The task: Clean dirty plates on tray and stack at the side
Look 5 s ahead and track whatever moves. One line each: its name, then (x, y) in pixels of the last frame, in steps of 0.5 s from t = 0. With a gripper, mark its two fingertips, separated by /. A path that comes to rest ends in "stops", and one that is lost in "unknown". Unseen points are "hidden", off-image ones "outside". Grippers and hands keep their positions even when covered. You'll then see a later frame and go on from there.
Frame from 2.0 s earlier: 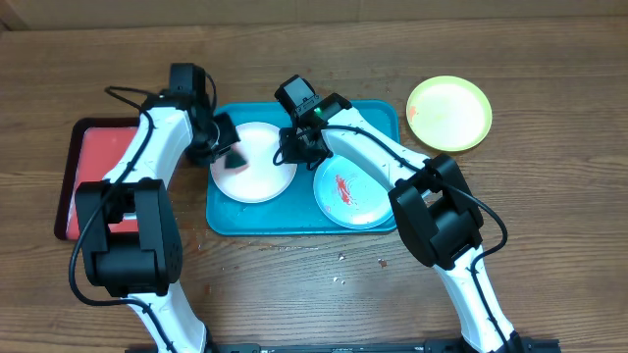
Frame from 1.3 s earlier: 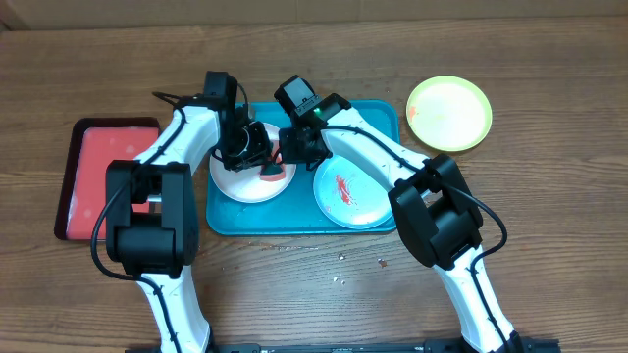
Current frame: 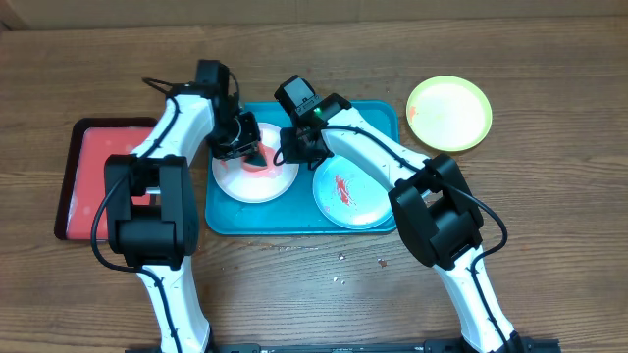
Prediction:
white plate: (255, 163) (253, 167) (247, 153) (239, 124) (235, 108) (235, 101) (324, 78) (428, 90) (450, 112) stops
green and pink sponge: (256, 157) (228, 176) (164, 149) (103, 153) (87, 161) (87, 161) (87, 161) (88, 160) (89, 159) (95, 156) (98, 154)
robot's left gripper: (254, 148)/(254, 148) (222, 171)/(223, 171) (163, 131)/(163, 131) (79, 150)/(79, 149) (74, 153)/(74, 153) (74, 152)/(74, 152) (75, 152)/(75, 152) (74, 151)/(74, 151) (76, 150)/(76, 150) (84, 146)/(85, 146) (84, 146)/(85, 146)
robot's right gripper: (305, 161)/(305, 161) (302, 163)/(302, 163) (297, 153)/(297, 153) (269, 93)/(269, 93) (248, 80)/(248, 80) (261, 111)/(261, 111) (387, 62)/(387, 62) (487, 96)/(487, 96) (474, 109)/(504, 118) (380, 134)/(399, 127) (383, 169)/(394, 163)

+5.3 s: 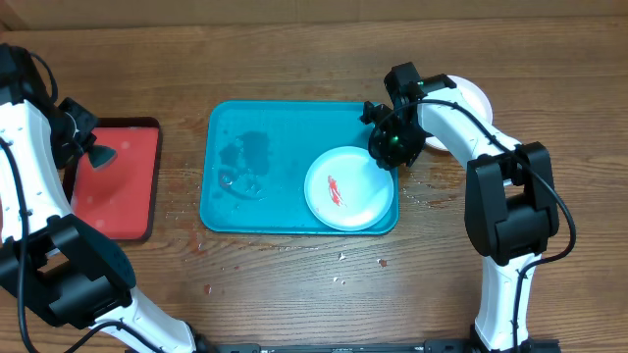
light blue plate: (349, 188) (311, 176) (296, 170) (295, 170) (289, 171) (288, 165) (287, 165) (286, 165) (286, 165) (286, 166) (294, 165)
green and pink sponge: (99, 154) (167, 139) (216, 131) (245, 134) (271, 145) (302, 170) (296, 166) (291, 161) (287, 167) (283, 176) (235, 159)
robot's left gripper: (88, 144)/(88, 144) (159, 127)/(159, 127) (214, 118)/(214, 118) (238, 118)/(238, 118) (272, 134)/(272, 134) (299, 163)/(299, 163) (257, 158)/(257, 158) (266, 139)/(267, 139) (292, 168)/(292, 168) (272, 170)/(272, 170) (221, 147)/(221, 147)
robot's right gripper: (386, 169)/(386, 169) (339, 157)/(339, 157) (344, 164)/(347, 163) (344, 170)/(349, 169) (336, 169)/(336, 169) (338, 169)/(338, 169) (334, 171)/(334, 171) (335, 170)/(336, 170) (337, 170)/(337, 170) (338, 171)/(338, 171) (344, 171)/(344, 171)

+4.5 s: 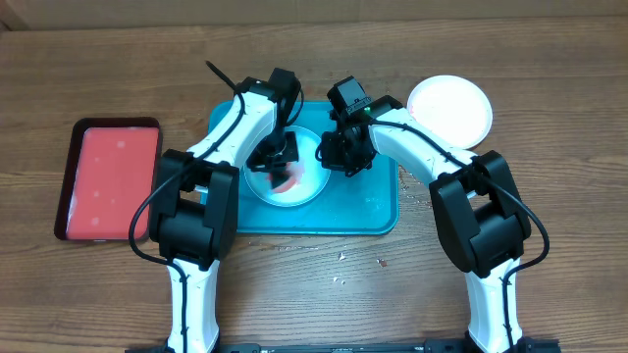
light blue plate: (286, 166) (294, 165) (279, 155) (275, 141) (284, 116) (279, 96) (325, 85) (384, 76) (444, 67) (455, 100) (450, 112)
green and pink sponge: (283, 176) (232, 158) (134, 150) (125, 175) (119, 176) stops
robot's left gripper: (267, 171)/(267, 171) (217, 143)/(218, 143) (122, 142)/(123, 141) (108, 167)/(111, 164) (93, 157)/(111, 137) (90, 147)/(120, 109) stops
robot's right gripper: (338, 172)/(339, 172) (346, 169)/(346, 169) (327, 152)/(327, 152) (318, 134)/(318, 134) (323, 109)/(323, 109) (307, 81)/(307, 81) (302, 85)/(302, 85) (352, 71)/(352, 71) (494, 88)/(494, 88) (478, 112)/(512, 132) (458, 105)/(503, 127)

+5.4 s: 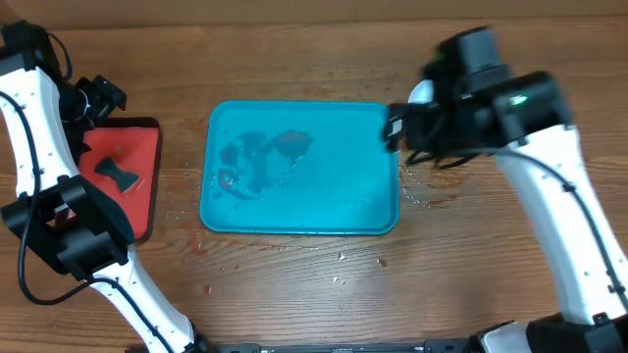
robot's left gripper: (91, 145)/(121, 108) (91, 145)/(121, 108) (91, 145)/(121, 108) (91, 145)/(121, 108) (91, 145)/(121, 107) (91, 145)/(121, 107) (91, 145)/(121, 107) (91, 145)/(121, 107) (91, 145)/(121, 107) (94, 153)/(125, 115) (101, 106)/(143, 71)
robot's right gripper: (379, 143)/(434, 143) (345, 170)/(398, 158) (361, 158)/(416, 147) (400, 158)/(461, 150) (432, 193)/(485, 190) (454, 195)/(505, 195) (455, 194)/(508, 192) stops

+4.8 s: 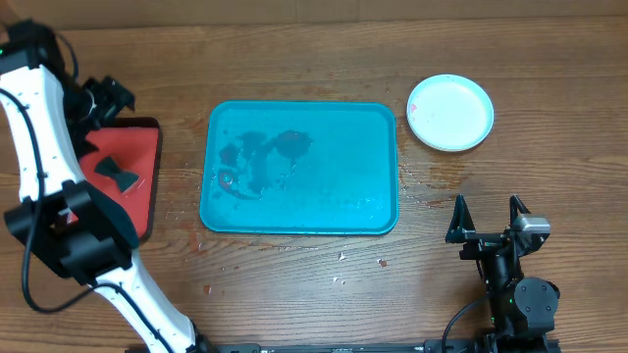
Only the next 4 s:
robot's left gripper: (99, 139)/(132, 102) (119, 80)/(181, 62) (147, 163)/(205, 154) (153, 186)/(212, 185) (161, 199)/(217, 198) (165, 208)/(218, 207) stops

